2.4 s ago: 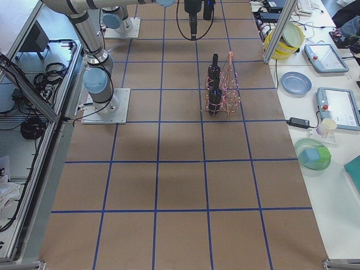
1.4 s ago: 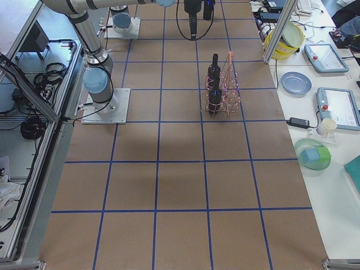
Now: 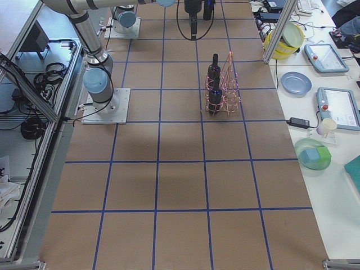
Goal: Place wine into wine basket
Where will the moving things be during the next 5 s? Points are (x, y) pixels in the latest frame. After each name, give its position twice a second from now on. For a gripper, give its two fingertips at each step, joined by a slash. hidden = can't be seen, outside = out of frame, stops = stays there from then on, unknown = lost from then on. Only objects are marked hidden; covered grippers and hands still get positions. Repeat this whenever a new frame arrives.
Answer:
dark wine bottle: (208, 9) (208, 9) (208, 9) (208, 9) (208, 9) (208, 9) (208, 9) (208, 9) (207, 8) (206, 9) (196, 21)
robot's left gripper: outside outside outside outside outside outside outside outside outside outside outside/(203, 1)

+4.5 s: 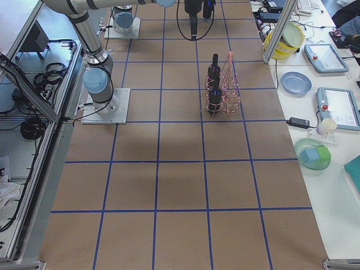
dark wine bottle: (207, 8) (196, 20) (186, 32) (180, 39) (178, 43) (176, 47) (175, 49) (174, 48) stops
robot's left gripper: outside outside (188, 13)/(187, 15) (180, 24)/(179, 27) (180, 28)/(180, 31) (179, 31)/(178, 33) (177, 32)/(176, 35) (175, 32)/(175, 35) (175, 32)/(174, 35) (174, 30)/(174, 35) (176, 26)/(176, 32)

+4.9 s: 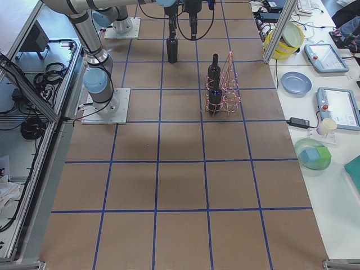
dark wine bottle: (172, 48) (172, 48) (172, 48) (172, 48) (172, 48) (172, 48) (172, 48) (172, 48) (174, 46) (179, 43) (186, 44)
robot's left gripper: (175, 28)/(175, 34) (184, 9)/(184, 15) outside outside stops
robot's right gripper: (193, 28)/(194, 39) (192, 28)/(193, 38) (187, 19)/(186, 29) (178, 17)/(177, 25) (172, 24)/(172, 32) (171, 27)/(170, 35) (173, 30)/(173, 35) (173, 30)/(173, 35) (174, 31)/(174, 34) (180, 21)/(180, 24) (188, 22)/(187, 26)

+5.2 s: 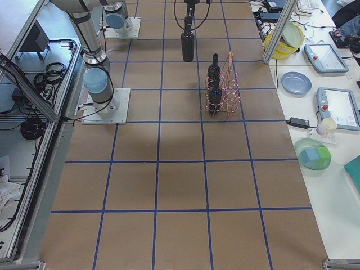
dark wine bottle: (188, 44) (199, 62) (211, 66) (214, 70) (216, 74) (216, 79) (215, 84) stops
robot's right gripper: (192, 28)/(191, 32) (202, 42)/(202, 47) (214, 46)/(214, 50) (219, 52)/(219, 56) (221, 54)/(220, 59) (221, 59)/(221, 63) (220, 66)/(220, 70) (220, 67)/(220, 71) (220, 61)/(220, 71) (206, 37)/(207, 49) (187, 33)/(187, 44)

